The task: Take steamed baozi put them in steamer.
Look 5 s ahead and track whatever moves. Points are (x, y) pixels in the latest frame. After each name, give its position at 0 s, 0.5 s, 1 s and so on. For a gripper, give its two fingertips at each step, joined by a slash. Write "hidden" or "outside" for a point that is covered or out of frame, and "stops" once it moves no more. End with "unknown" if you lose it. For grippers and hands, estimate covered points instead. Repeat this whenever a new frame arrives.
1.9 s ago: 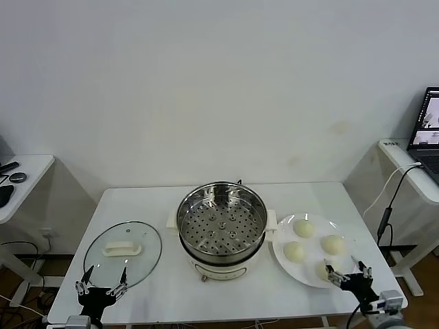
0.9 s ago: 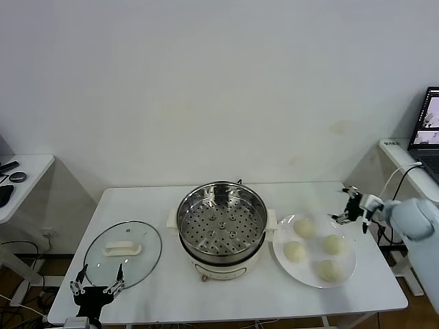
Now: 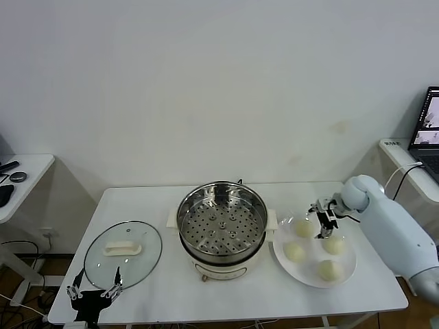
white baozi: (304, 228) (304, 228) (304, 228) (305, 227) (276, 202) (239, 171) (216, 180) (213, 191) (214, 200) (217, 202) (217, 202)
robot's right gripper: (307, 218)/(314, 239) (303, 216)/(309, 238) (301, 219)/(306, 238) (302, 219)/(306, 233) (276, 181)/(280, 196) (222, 166)/(234, 180) (205, 179)/(222, 186) (205, 193)/(222, 197) (205, 201)/(222, 205) (208, 196)/(231, 204) (228, 170)/(245, 190)

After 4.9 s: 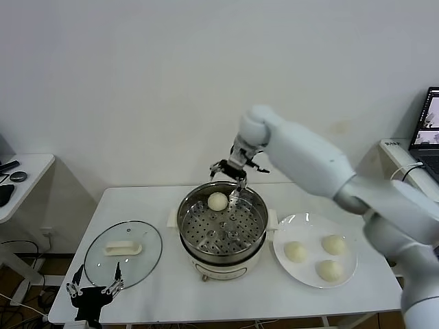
white baozi: (294, 252) (294, 252) (294, 252) (294, 252) (294, 252) (294, 252) (294, 250) (293, 223) (273, 204) (230, 203) (203, 214)
robot's left gripper: (82, 265)/(117, 262) (81, 264)/(116, 262) (84, 265)/(119, 264) (86, 269)/(121, 267) (90, 271)/(123, 270) (90, 272)/(124, 270) (91, 272)/(124, 270) (92, 269)/(126, 268) (91, 262)/(126, 260) (91, 254)/(126, 252) (91, 247)/(127, 246)
robot's right gripper: (218, 175)/(238, 192) (277, 171)/(285, 195) (299, 218)/(305, 242) (293, 232)/(297, 256) (292, 238)/(296, 261) (293, 241)/(297, 264) (295, 242)/(297, 257) (302, 217)/(304, 233) (268, 192)/(271, 209) (223, 199)/(226, 216) (202, 211)/(205, 227)

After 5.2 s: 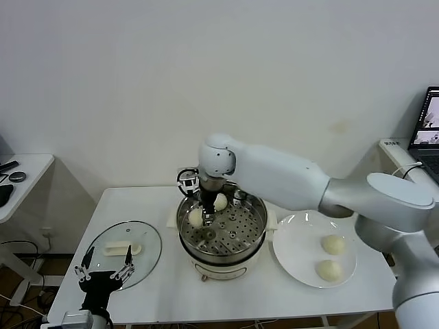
white baozi: (329, 271) (329, 271) (329, 271) (329, 271) (329, 271) (329, 271) (330, 271) (330, 270) (331, 270) (325, 241) (279, 187)
robot's left gripper: (92, 247)/(128, 245) (93, 246)/(129, 244) (96, 249)/(132, 247) (101, 253)/(136, 251) (105, 264)/(141, 262) (106, 272)/(141, 271) (104, 271)/(140, 270) (103, 269)/(139, 267) (106, 268)/(142, 266) (109, 267)/(145, 265) (114, 258)/(149, 258)
robot's right gripper: (200, 213)/(203, 229) (195, 212)/(198, 234) (215, 196)/(219, 221) (300, 197)/(305, 224) (332, 232)/(342, 259) (332, 250)/(343, 276) (328, 256)/(338, 281) (325, 258)/(335, 283) (326, 262)/(333, 278) (321, 229)/(325, 245) (271, 176)/(277, 193)

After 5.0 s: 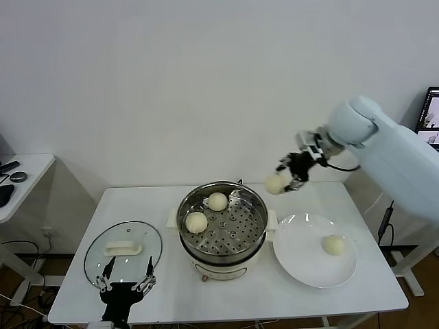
white baozi: (276, 184) (233, 194) (219, 220) (220, 241) stops
robot's left gripper: (114, 257)/(150, 257) (116, 262)/(151, 262) (113, 262)/(148, 262) (116, 259)/(151, 258) (119, 257)/(154, 256) (115, 260)/(150, 260) (109, 265)/(145, 265) (105, 268)/(142, 267) (104, 268)/(141, 267) stops
robot's right gripper: (267, 175)/(274, 192) (224, 190)/(239, 202) (210, 219)/(228, 223) (211, 240)/(229, 241) (203, 240)/(231, 241) (224, 196)/(246, 217) (304, 190)/(312, 215) (329, 217)/(336, 241) (330, 226)/(337, 249) (328, 229)/(335, 251) (329, 234)/(337, 257)

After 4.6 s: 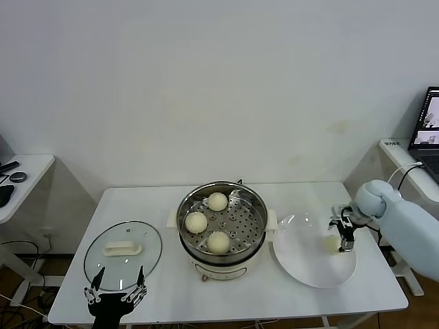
white baozi: (333, 245) (333, 245) (333, 245) (332, 232) (309, 207) (274, 194) (246, 198) (238, 207) (242, 214) stops
robot's left gripper: (103, 268)/(140, 266) (102, 267)/(139, 266) (104, 266)/(141, 265) (105, 264)/(142, 263) (110, 256)/(147, 257) (110, 247)/(146, 247) (111, 239)/(148, 239) (108, 236)/(145, 236) (108, 235)/(146, 235) (101, 235)/(139, 234) (89, 242)/(127, 237)
robot's right gripper: (329, 230)/(336, 252) (329, 235)/(336, 257) (327, 235)/(333, 255) (330, 230)/(334, 246) (304, 197)/(308, 213) (265, 184)/(269, 200) (234, 190)/(238, 206) (234, 202)/(239, 217) (238, 202)/(244, 221) (228, 183)/(231, 207) (247, 108)/(230, 128)

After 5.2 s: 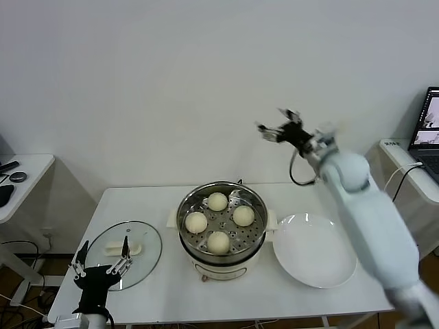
glass lid with cream handle: (123, 256) (123, 256) (123, 256) (123, 256) (123, 256) (123, 256) (123, 256) (123, 255) (123, 254) (123, 253) (114, 250)
robot's left gripper: (87, 241)/(125, 237) (67, 230)/(105, 232) (87, 226)/(101, 242) (106, 241)/(110, 258) (110, 239)/(114, 256) (106, 233)/(112, 249) (108, 230)/(114, 246) (111, 223)/(117, 238) (113, 222)/(119, 237) (114, 229)/(117, 236) (112, 231)/(112, 232)
robot's right gripper: (281, 106)/(258, 118) (345, 173)/(320, 171) (361, 197)/(335, 192) (365, 205)/(339, 199) (368, 211)/(341, 205) (369, 213)/(343, 207) stops

